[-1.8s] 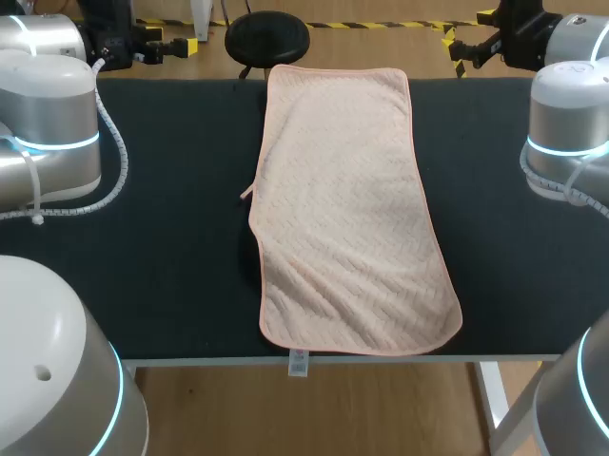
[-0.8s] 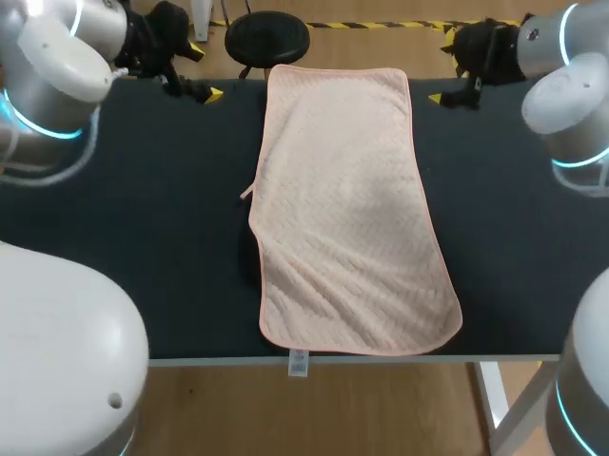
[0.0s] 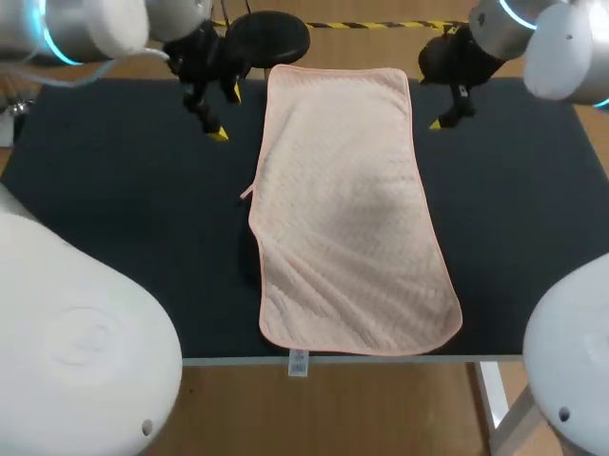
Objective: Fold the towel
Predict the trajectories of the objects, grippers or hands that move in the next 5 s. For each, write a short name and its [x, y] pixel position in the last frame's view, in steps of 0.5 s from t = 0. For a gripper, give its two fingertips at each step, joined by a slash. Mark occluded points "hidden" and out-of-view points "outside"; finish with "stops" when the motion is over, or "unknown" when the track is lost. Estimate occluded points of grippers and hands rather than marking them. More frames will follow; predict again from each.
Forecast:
robot's left gripper: [238, 106]/[226, 138] [253, 125]/[246, 153] [265, 148]/[257, 175] [273, 156]/[263, 182] [272, 160]/[265, 185] [271, 164]/[266, 185] [271, 170]/[271, 173] [268, 171]/[268, 171] [271, 172]/[267, 184] [271, 170]/[265, 191] [271, 176]/[270, 180]
robot's right gripper: [431, 129]/[421, 91] [424, 157]/[417, 123] [418, 179]/[413, 146] [413, 186]/[408, 154] [409, 188]/[404, 157] [410, 189]/[406, 166] [407, 174]/[407, 173] [411, 181]/[409, 172] [411, 196]/[404, 168] [410, 195]/[403, 169] [406, 184]/[405, 180]

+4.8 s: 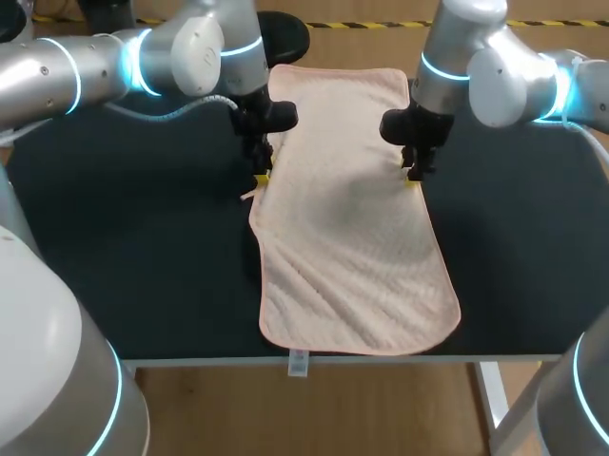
pink towel: [347, 215] [347, 213] [344, 205] [338, 176] [328, 108] [314, 69] [315, 100] [313, 131] [318, 169] [319, 178] [319, 179]
robot's left gripper: [271, 173]/[268, 185] [269, 172]/[269, 172] [260, 136]/[260, 137] [245, 71]/[245, 72] [230, 0]/[230, 1] outside [220, 30]/[220, 31] [204, 86]/[204, 86] [219, 136]/[218, 136] [229, 148]/[229, 148] [239, 139]/[238, 142]
robot's right gripper: [407, 189]/[404, 176] [409, 178]/[408, 177] [412, 151]/[411, 150] [417, 89]/[416, 88] [413, 1]/outside outside [405, 22]/[404, 20] [409, 90]/[409, 89] [411, 140]/[411, 139] [400, 151]/[400, 150] [395, 151]/[392, 144]

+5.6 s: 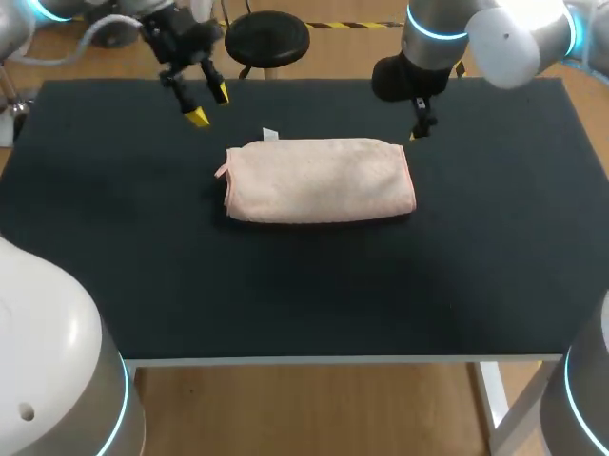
robot's left gripper: [226, 106]/[209, 125] [208, 105]/[191, 131] [207, 103]/[194, 135] stops
robot's right gripper: [413, 140]/[402, 104] [411, 141]/[394, 104] [421, 137]/[394, 105] [452, 125]/[442, 89] [445, 118]/[452, 87] [438, 136]/[455, 119] [434, 115]/[454, 116] [421, 138]/[436, 157] [412, 152]/[428, 179] [398, 155]/[417, 180] [386, 157]/[405, 181]

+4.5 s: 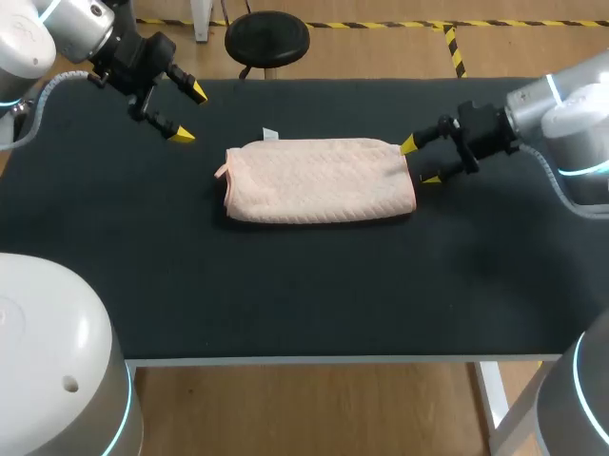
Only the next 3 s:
pink towel: [319, 180] [319, 180] [319, 180] [318, 180] [308, 179] [291, 178] [274, 178]
robot's right gripper: [399, 155]/[417, 179] [387, 157]/[406, 181] [377, 158]/[396, 182] [370, 166]/[384, 181] [361, 160]/[362, 161] [301, 155]/[303, 156] [263, 152]/[265, 152]

